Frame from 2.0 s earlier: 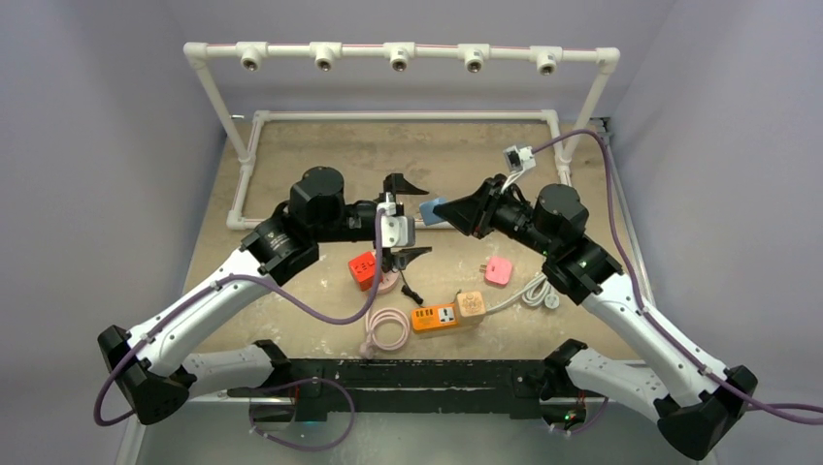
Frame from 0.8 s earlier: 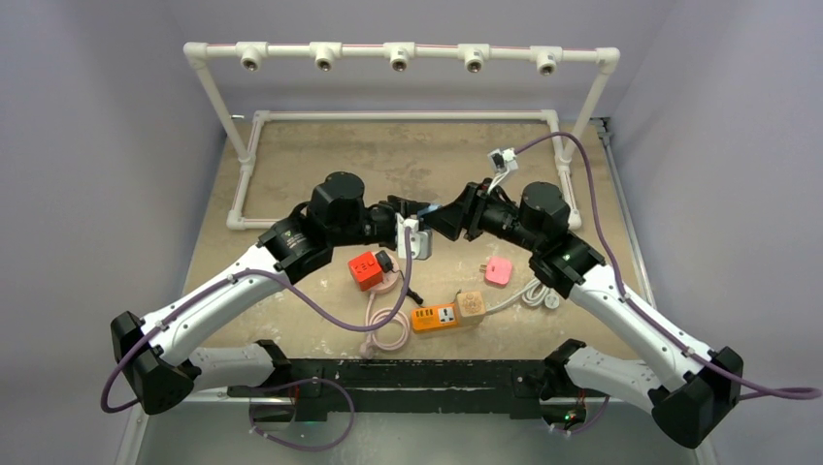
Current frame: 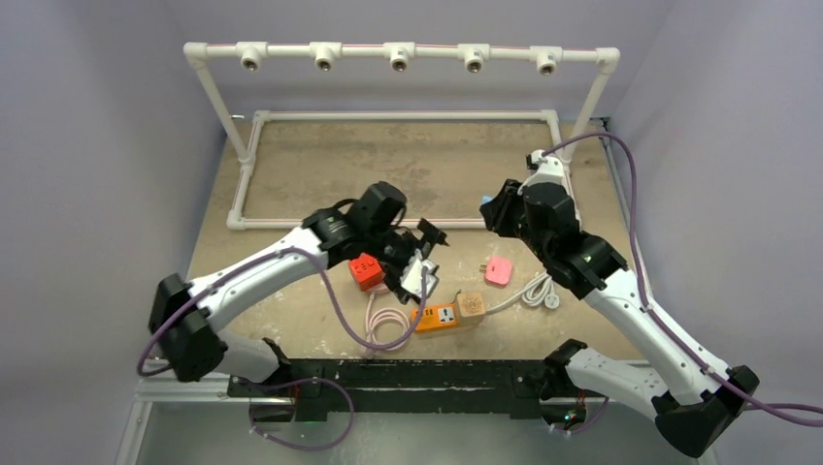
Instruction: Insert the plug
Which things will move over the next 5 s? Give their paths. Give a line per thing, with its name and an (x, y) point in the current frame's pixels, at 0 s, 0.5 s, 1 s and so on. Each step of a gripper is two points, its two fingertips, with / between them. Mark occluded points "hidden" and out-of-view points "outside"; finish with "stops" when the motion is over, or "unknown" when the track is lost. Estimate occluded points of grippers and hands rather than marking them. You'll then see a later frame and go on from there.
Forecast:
blue plug: (490, 206) (512, 208) (517, 213) (521, 218) (506, 220) (488, 227) (466, 244) (443, 261) (436, 261) stops
orange power strip: (445, 316) (445, 316) (445, 316) (442, 313) (425, 299) (412, 289) (406, 288) (400, 286) stops
beige cube adapter: (471, 306) (471, 306) hidden hidden hidden hidden hidden (408, 256) stops
red cube socket: (365, 270) (365, 270) hidden (365, 270) (362, 270) (359, 270) (355, 270) stops
pink plug: (498, 271) (498, 271) (498, 271) (498, 271) (482, 254) (470, 243) (464, 242) (458, 241) stops
white bundled cord: (538, 292) (538, 292) (538, 292) (538, 290) (505, 272) (485, 259) (487, 255) (489, 250) stops
pink coiled cable: (386, 328) (386, 328) (386, 328) (386, 328) (379, 327) (374, 326) (369, 326) (364, 326) stops
robot's left gripper: (447, 250)/(426, 288) (484, 303)/(447, 319) (490, 316)/(459, 321) (477, 300)/(457, 311) (442, 264)/(433, 282) (432, 256)/(426, 274) (425, 252)/(419, 270) (416, 253)/(408, 271) stops
robot's right gripper: (484, 206)/(493, 207) (506, 209)/(516, 212) (511, 213)/(521, 216) (514, 220)/(524, 221) (501, 220)/(510, 219) (478, 227)/(486, 223) (453, 248)/(459, 243) (441, 266)/(445, 260) (437, 264)/(440, 258) (426, 268)/(429, 261) (426, 268)/(429, 260)

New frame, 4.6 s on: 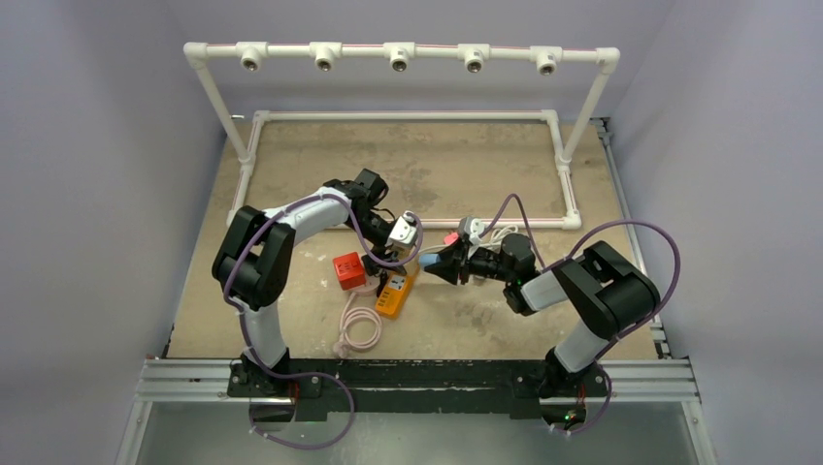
blue plug: (430, 261) (430, 261) (429, 261) (427, 262) (424, 263) (423, 267) (423, 270) (423, 272) stops
orange power strip: (397, 288) (397, 288) (397, 288) (395, 288) (390, 289) (388, 290) (387, 291) (385, 292) stops
pink coiled cable: (360, 328) (360, 328) (360, 328) (356, 328) (350, 329) (348, 329) (347, 329) (346, 329) stops
robot's left gripper: (415, 256)/(406, 274) (415, 256)/(406, 274) (415, 256)/(406, 273) (415, 256)/(406, 273) (411, 259)/(403, 276) (412, 261)/(403, 278) (413, 263)/(404, 281) (411, 261)/(397, 289) (404, 264)/(390, 293) (399, 264)/(391, 281) (399, 266)/(390, 284)
robot's right gripper: (426, 268)/(429, 260) (426, 268)/(429, 260) (426, 268)/(428, 260) (424, 267)/(426, 260) (419, 271)/(421, 263) (421, 283)/(424, 276) (422, 281)/(425, 273) (416, 280)/(420, 272) stops

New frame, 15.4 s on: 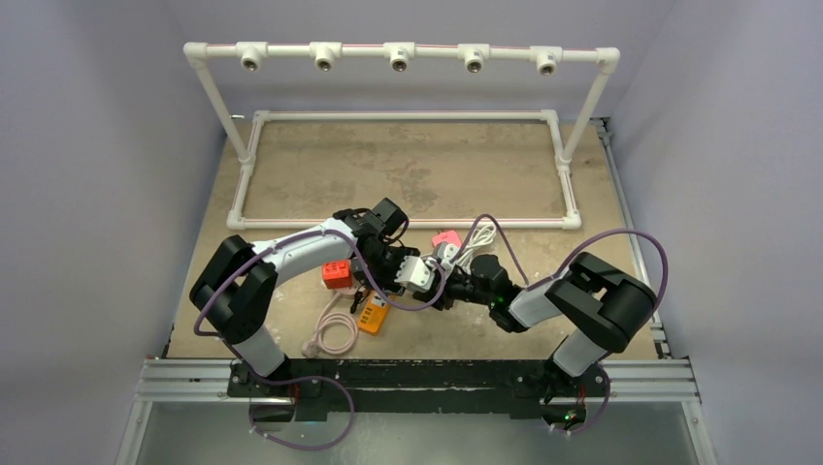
orange power strip: (378, 306) (378, 306) (378, 307) (391, 320) stops
robot's left gripper: (399, 280)/(391, 298) (398, 280)/(391, 299) (399, 278)/(392, 298) (415, 275)/(403, 308) (411, 274)/(398, 310) (408, 267)/(398, 304) (418, 257)/(410, 296) (414, 279)/(413, 283) (418, 277)/(417, 283) stops
robot's right gripper: (411, 296)/(414, 289) (411, 295)/(413, 287) (412, 294)/(415, 286) (413, 294)/(415, 286) (415, 299)/(417, 290) (418, 301)/(420, 292) (411, 284)/(413, 274) (414, 288)/(416, 277) (416, 288)/(419, 278) (421, 291)/(424, 271) (421, 290)/(424, 272)

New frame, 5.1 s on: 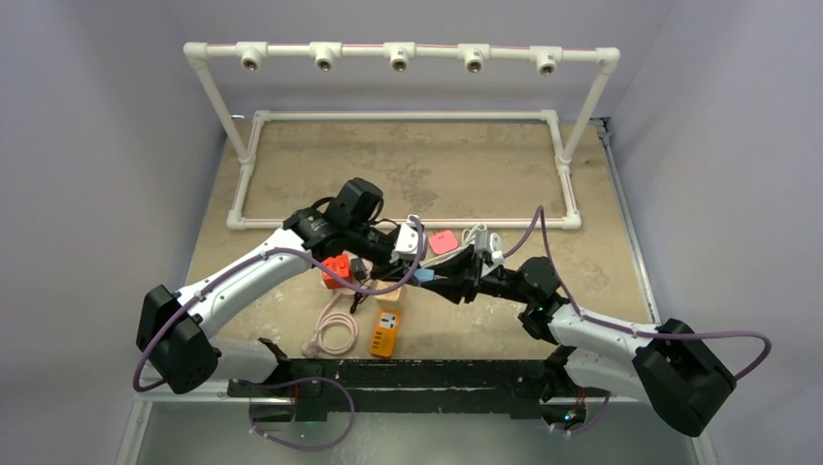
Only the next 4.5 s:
blue plug: (424, 275) (425, 282) (428, 294) stops
robot's left gripper: (420, 275)/(418, 282) (414, 265)/(405, 304) (394, 275)/(386, 312) (402, 273)/(393, 306) (404, 282)/(402, 290) (398, 293)/(398, 293) (401, 295)/(401, 295) (398, 283)/(394, 294) (403, 269)/(391, 305) (396, 279)/(385, 314)
robot's right gripper: (423, 284)/(424, 275) (428, 294)/(430, 286) (427, 299)/(429, 292) stops

